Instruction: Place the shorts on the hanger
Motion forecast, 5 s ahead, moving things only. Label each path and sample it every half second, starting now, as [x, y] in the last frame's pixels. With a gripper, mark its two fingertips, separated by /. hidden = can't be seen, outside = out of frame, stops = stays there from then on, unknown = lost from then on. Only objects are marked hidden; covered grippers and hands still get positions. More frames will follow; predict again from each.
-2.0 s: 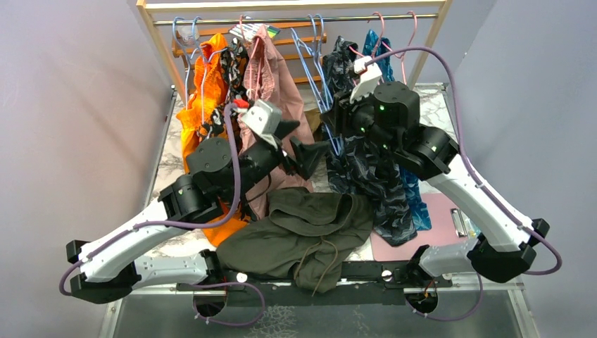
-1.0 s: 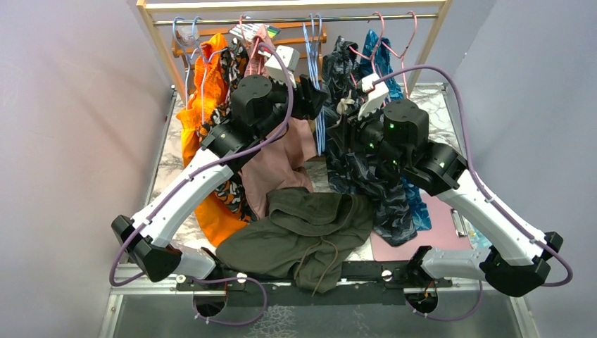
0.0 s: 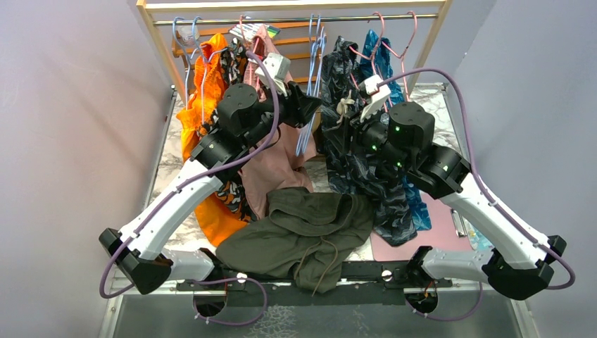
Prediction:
light blue wire hanger: [312, 86] [315, 86] [315, 84] [316, 84] [315, 84] [320, 80] [318, 78] [314, 77] [309, 88] [323, 102] [326, 111]
light blue wire hanger: [309, 84] [312, 84] [312, 83] [312, 82] [312, 82] [314, 79] [314, 79] [313, 107] [304, 136] [300, 148] [300, 148]
robot's left gripper: [313, 95]/[321, 99] [313, 100]/[317, 102] [314, 102]/[320, 104] [317, 102]/[325, 105] [320, 103]/[323, 104] [323, 103]/[323, 103] [321, 101]/[321, 101] [316, 97]/[316, 97] [309, 110]/[309, 110] [318, 126]/[318, 126] [329, 142]/[329, 142]
robot's right gripper: [325, 131]/[336, 125] [322, 134]/[332, 127] [323, 134]/[334, 126] [321, 134]/[331, 127] [319, 136]/[329, 129] [318, 137]/[327, 130] [322, 136]/[332, 129] [333, 130]/[344, 123] [337, 131]/[347, 124] [328, 125]/[337, 118] [322, 109]/[333, 107]

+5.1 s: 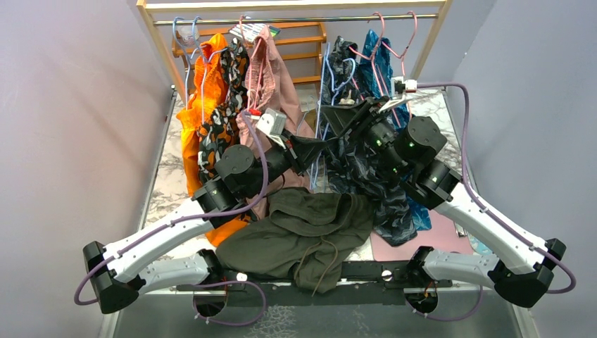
light blue wire hanger: [326, 112] [320, 113] [319, 116] [329, 128] [353, 179] [358, 198] [362, 197] [363, 196] [362, 197] [362, 197] [363, 204]
robot's left gripper: [325, 141]/[325, 141] [322, 142]/[322, 142] [324, 147]/[324, 147] [299, 147]/[321, 167] [277, 152]/[298, 180] [276, 197]/[298, 212] [264, 210]/[291, 219] [264, 210]/[286, 217] [268, 213]/[281, 217] [278, 211]/[278, 211] [285, 201]/[285, 201]
robot's right gripper: [324, 105]/[335, 104] [317, 97]/[328, 97] [323, 92]/[325, 92] [340, 107]/[340, 107] [360, 175]/[360, 175] [365, 192]/[365, 192] [368, 191]/[368, 191] [369, 189]/[369, 189] [367, 191]/[367, 191] [367, 191]/[367, 191] [367, 200]/[367, 200]

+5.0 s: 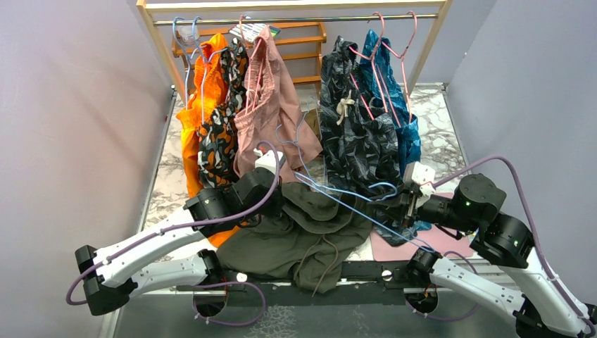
light blue wire hanger: [363, 204] [361, 215] [358, 220] [358, 214] [344, 208] [321, 205] [313, 207] [305, 208] [304, 210] [312, 212] [334, 217]
olive green shorts: [298, 235] [298, 235] [297, 234] [297, 234] [296, 233] [293, 232] [288, 230] [282, 227] [279, 225] [280, 225] [294, 227]
robot's left gripper: [285, 201]/[285, 201] [286, 200]/[286, 200] [287, 196]/[287, 196] [287, 195]/[287, 195] [299, 192]/[299, 192] [311, 190]/[311, 190] [317, 195]/[317, 195] [324, 197]/[324, 197] [325, 192]/[335, 205] [316, 184]/[319, 206] [294, 147]/[292, 193]
robot's right gripper: [367, 199]/[367, 199] [362, 209]/[362, 209] [358, 216]/[358, 216] [358, 210]/[358, 210] [342, 202]/[342, 202] [318, 207]/[318, 207] [313, 205]/[313, 205] [307, 194]/[307, 194] [309, 198]/[309, 198] [320, 198]/[320, 198] [359, 206]/[359, 206]

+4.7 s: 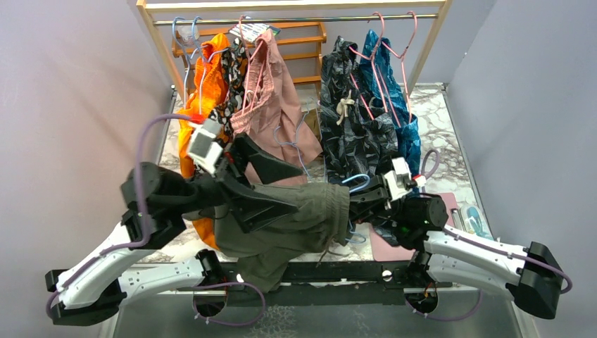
light blue wire hanger: [315, 213] [347, 220] [362, 225] [355, 224] [352, 221] [349, 220] [341, 216] [323, 199] [312, 186] [307, 177] [301, 168]
olive green shorts: [280, 225] [304, 229] [318, 232] [316, 232] [315, 233] [315, 233] [313, 232] [302, 230] [296, 223] [293, 213] [290, 204]
robot's left gripper: [304, 171]/[301, 204] [317, 143]/[317, 191] [352, 157]/[351, 201] [365, 195]/[361, 232] [360, 197]/[360, 229] [353, 212]/[353, 223] [347, 217]/[347, 217] [312, 202]/[313, 203] [287, 184]/[287, 184] [274, 178]/[274, 179] [273, 177]/[274, 177]
robot's right gripper: [325, 198]/[325, 198] [375, 209]/[375, 209] [380, 212]/[380, 212] [363, 208]/[363, 208] [354, 207]/[354, 207] [353, 209]/[353, 209] [351, 216]/[353, 199] [372, 202]/[382, 172] [372, 197]/[385, 178] [352, 193]/[367, 183] [354, 181]/[354, 181]

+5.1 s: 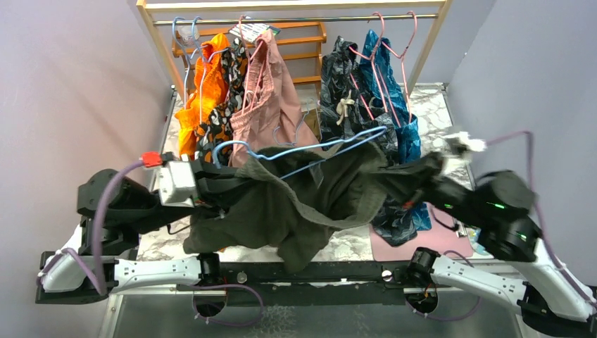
light blue wire hanger: [300, 166] [298, 171] [297, 175] [295, 179] [299, 187] [304, 196] [313, 204] [309, 187] [309, 189] [305, 193] [297, 195]
olive green shorts: [289, 202] [290, 203] [292, 204] [293, 204] [297, 205] [301, 206] [308, 209] [303, 208] [298, 207] stops
robot's left gripper: [268, 173]/[269, 174] [255, 176]/[255, 176] [254, 179]/[254, 180] [265, 189]/[265, 190] [287, 196]/[287, 196] [283, 202]/[283, 202] [283, 209]/[283, 209] [278, 188]/[278, 188] [296, 192]/[296, 192] [295, 197]/[295, 197] [285, 198]/[285, 198]
robot's right gripper: [370, 170]/[370, 170] [354, 163]/[354, 163] [371, 157]/[371, 157] [387, 157]/[387, 157] [390, 158]/[390, 158] [397, 157]/[397, 157] [394, 158]/[394, 158] [392, 164]/[392, 164] [359, 175]/[359, 175] [326, 162]/[326, 162] [309, 168]/[309, 168]

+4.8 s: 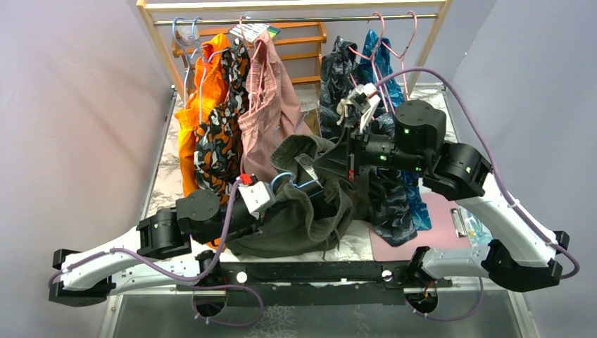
light blue wire hanger: [300, 195] [293, 194] [292, 195] [298, 201] [300, 205] [302, 203] [303, 201] [304, 202] [301, 204] [296, 206] [297, 215]
olive green shorts: [300, 203] [296, 206] [295, 207] [295, 209] [295, 212] [299, 213] [300, 211] [299, 209] [299, 208] [297, 213] [296, 221]
robot's left gripper: [292, 202]/[292, 202] [276, 197]/[276, 197] [286, 204]/[286, 204] [291, 212]/[291, 212] [288, 216]/[288, 216] [297, 211]/[297, 211] [297, 204]/[297, 204] [300, 203]/[300, 203] [296, 204]/[296, 205] [291, 209]/[291, 209] [290, 222]/[291, 222]
robot's right gripper: [314, 162]/[314, 162] [303, 181]/[303, 181] [298, 182]/[298, 182] [310, 163]/[310, 163] [304, 191]/[305, 188] [302, 188]/[308, 179] [314, 163]/[314, 163] [305, 173]/[312, 165] [295, 192]/[307, 175] [314, 192]/[317, 187] [323, 215]/[327, 195]

